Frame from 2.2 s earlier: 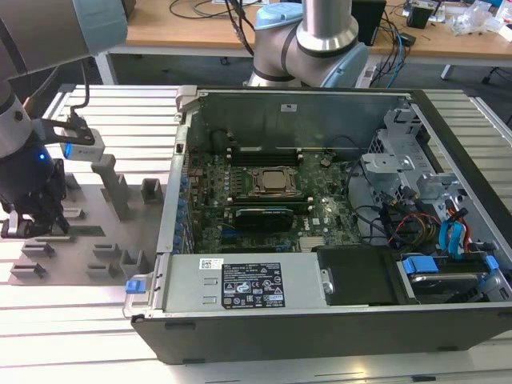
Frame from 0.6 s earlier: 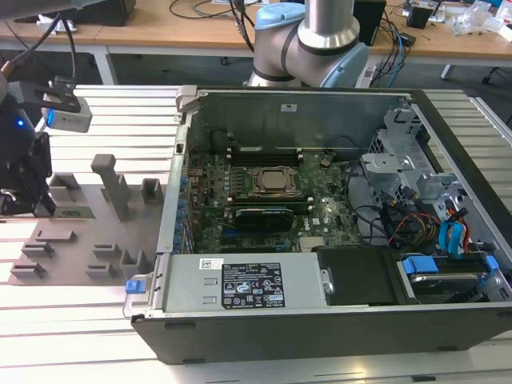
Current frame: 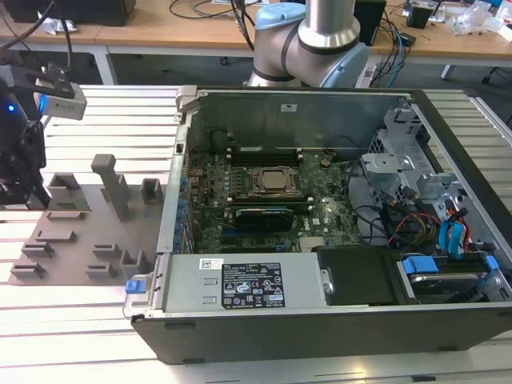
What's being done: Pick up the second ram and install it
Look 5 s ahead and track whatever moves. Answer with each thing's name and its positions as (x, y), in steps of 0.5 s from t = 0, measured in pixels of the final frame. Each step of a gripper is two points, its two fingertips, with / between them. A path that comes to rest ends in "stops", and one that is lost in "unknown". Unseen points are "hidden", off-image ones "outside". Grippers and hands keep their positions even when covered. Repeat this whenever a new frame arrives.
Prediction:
green RAM stick: (42, 205) (34, 194) (25, 182) (11, 166) (3, 151) (4, 142) (13, 142) (31, 141) (53, 141) (80, 141) (101, 141)
gripper: (43, 203)/(42, 205) (37, 194)/(36, 196) (28, 182)/(27, 184) (14, 162)/(13, 164) outside (0, 139)/outside (22, 139)/(21, 142) (44, 139)/(43, 142) (66, 139)/(65, 141) (91, 139)/(90, 141) (114, 139)/(113, 141)

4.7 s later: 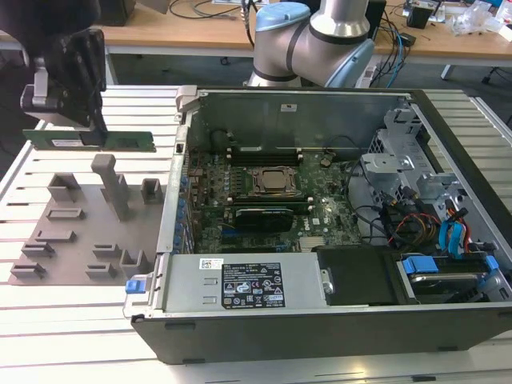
green RAM stick: (90, 141) (109, 141) (126, 141) (143, 141) (163, 141) (186, 141) (205, 142) (223, 143) (241, 145) (259, 146) (274, 147)
gripper: (101, 139)/(101, 141) (123, 139)/(122, 141) (137, 139)/(136, 141) (153, 139)/(153, 141) (177, 139)/(177, 141) (196, 139)/(196, 141) (216, 138)/(216, 140) (232, 138)/(232, 140) (245, 136)/(245, 138) (270, 144)/(270, 146) (285, 146)/(285, 148)

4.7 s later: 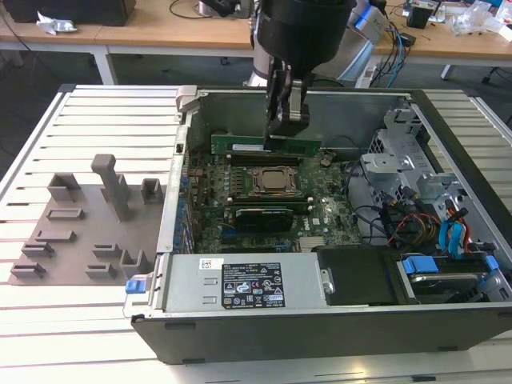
green RAM stick: (266, 146) (279, 147) (291, 148) (291, 149) (292, 151) (292, 154) (291, 158) (290, 162) (290, 166) (289, 170) (288, 173)
gripper: (276, 145)/(276, 147) (289, 146)/(289, 148) (296, 147)/(296, 148) (297, 148)/(297, 150) (297, 148)/(297, 150) (296, 153)/(296, 155) (295, 157)/(296, 159) (295, 161)/(295, 162) (294, 166)/(294, 168) (293, 168)/(294, 170) (293, 172)/(293, 174)

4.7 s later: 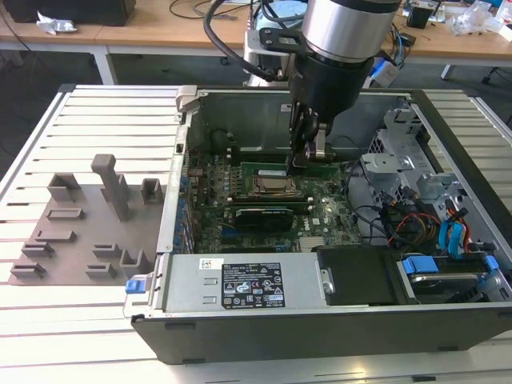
green RAM stick: (289, 171) (288, 175) (287, 179) (287, 183) (286, 186) (285, 190) (284, 192) (284, 195) (282, 197) (281, 198) (280, 194)
gripper: (293, 170)/(293, 172) (292, 175)/(292, 177) (291, 178)/(292, 180) (291, 182)/(291, 183) (290, 185)/(290, 187) (290, 187)/(290, 189) (289, 189)/(289, 191) (289, 193)/(289, 194) (288, 196)/(288, 198) (287, 198)/(287, 200) (286, 192)/(286, 193)

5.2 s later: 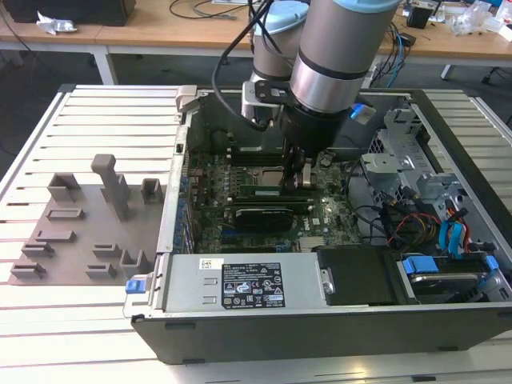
gripper: (285, 190)/(285, 191) (283, 187)/(284, 188) (280, 189)/(280, 190) (277, 191)/(277, 193) (275, 193)/(276, 194) stops

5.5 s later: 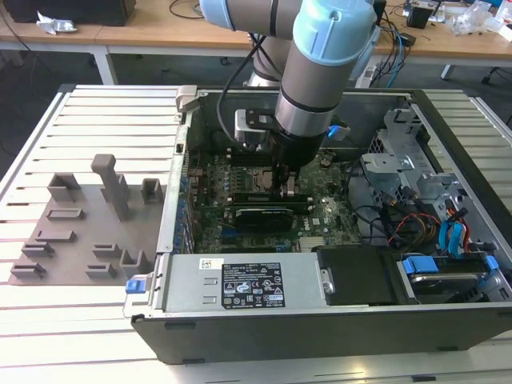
gripper: (274, 198)/(274, 199) (274, 194)/(275, 199) (276, 180)/(276, 184) (277, 172)/(277, 172) (277, 172)/(277, 172) (290, 176)/(290, 176) (298, 183)/(298, 183) (301, 190)/(301, 190) (301, 191)/(301, 191) (289, 188)/(289, 188) (271, 190)/(271, 190)

